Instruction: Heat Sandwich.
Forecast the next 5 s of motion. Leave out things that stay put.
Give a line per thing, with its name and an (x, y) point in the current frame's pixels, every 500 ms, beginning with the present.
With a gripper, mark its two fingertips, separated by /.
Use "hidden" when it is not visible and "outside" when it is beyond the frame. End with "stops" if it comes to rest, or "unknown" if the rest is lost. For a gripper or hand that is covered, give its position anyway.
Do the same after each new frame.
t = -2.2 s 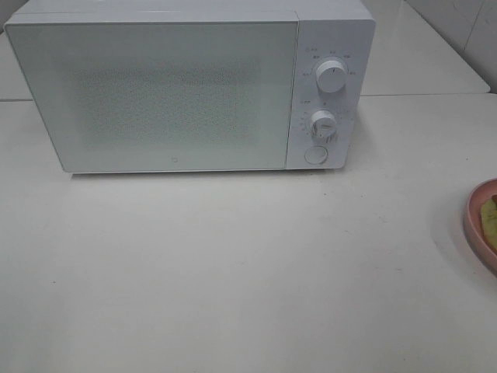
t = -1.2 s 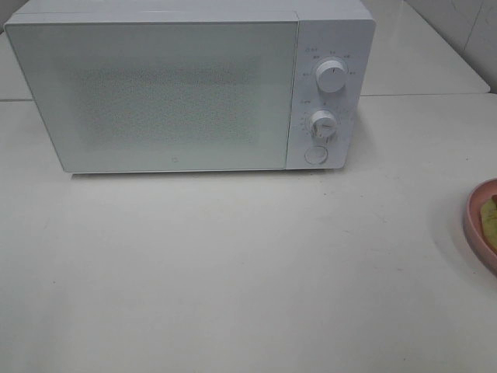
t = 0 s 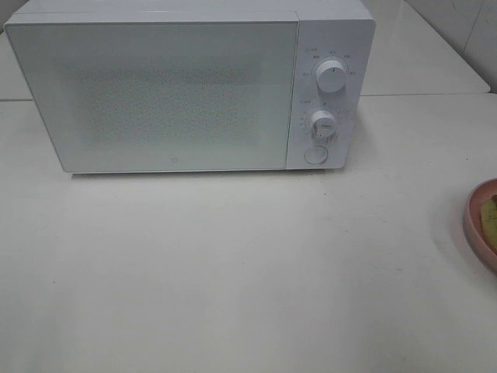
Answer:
black robot gripper: outside (489, 115)/(492, 97) (436, 138)/(438, 113) (382, 162)/(384, 129) (367, 168)/(373, 137) (351, 175)/(362, 145) (335, 181)/(352, 152) (368, 173)/(365, 149) (372, 196)/(370, 180) (365, 198)/(363, 183) (346, 183)/(344, 170)

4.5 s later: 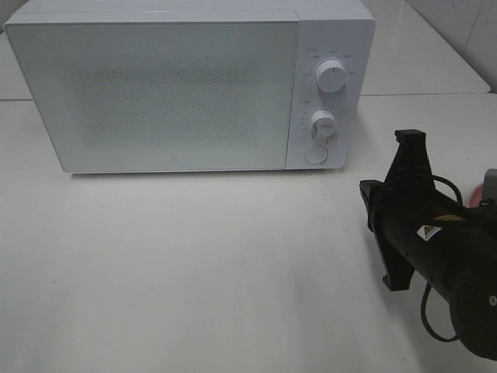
white microwave door: (161, 96) (161, 96) (161, 96) (161, 96) (161, 96) (161, 96) (161, 96) (161, 96) (153, 114) (122, 154) (88, 178)
black robot gripper: (365, 198)/(363, 183) (346, 183)/(344, 170) (328, 168)/(326, 157) (321, 164)/(320, 155) (314, 161)/(314, 153) (313, 159)/(313, 152) (315, 157)/(315, 150) (313, 158)/(313, 152) stops

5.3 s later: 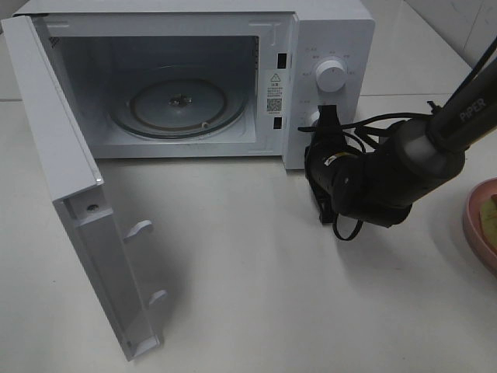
black robot gripper: (311, 159)/(311, 152) (317, 170)/(318, 162) (324, 180)/(326, 172) (303, 175)/(307, 162) (315, 215)/(328, 201) (353, 252)/(383, 242) (379, 248)/(413, 237) (437, 231)/(472, 217) (453, 228)/(487, 214) (445, 249)/(482, 229) (443, 258)/(482, 237)

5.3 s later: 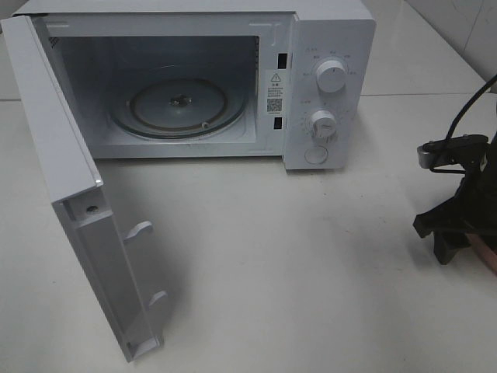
pink plate with sandwich: (493, 226) (494, 235) (494, 236) (495, 236) (495, 232) (493, 220) (485, 208) (445, 205) (410, 204) (361, 197) (323, 205)
black robot gripper: (443, 263)/(483, 240) (461, 257)/(474, 247) (464, 256)/(473, 248) (466, 260)/(475, 251) (467, 261)/(477, 251) (462, 256)/(471, 247) (449, 252)/(458, 242) (420, 256)/(428, 245) (397, 261)/(402, 249) (367, 260)/(370, 247) (351, 265)/(352, 252)

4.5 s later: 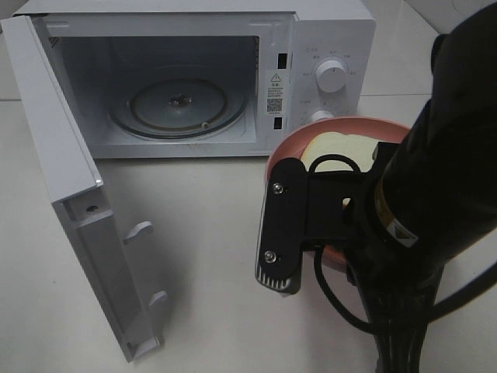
pink plate with sandwich: (361, 197) (323, 205) (293, 205) (283, 203) (285, 197) (276, 185) (241, 170) (208, 158) (192, 150) (184, 141) (182, 125)
black robot gripper: (367, 260)/(370, 247) (351, 265)/(352, 252) (337, 262)/(338, 248) (343, 250)/(341, 237) (352, 237)/(349, 224) (339, 222)/(336, 210) (295, 205)/(293, 194) (253, 193)/(252, 182) (230, 185)/(229, 175) (213, 176)/(212, 166) (202, 160)/(202, 150)

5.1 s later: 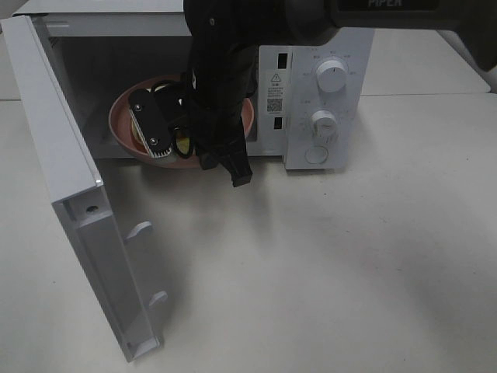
pink plate with sandwich: (182, 122) (177, 120) (185, 108) (189, 102) stops
black robot gripper: (200, 156)/(200, 147) (189, 152)/(189, 143) (196, 139)/(196, 131) (200, 132)/(200, 124) (201, 130)/(201, 121) (198, 136)/(199, 117) (196, 139)/(198, 114) (201, 140)/(203, 115) (207, 146)/(210, 121) (228, 160)/(231, 135) (252, 176)/(257, 149)

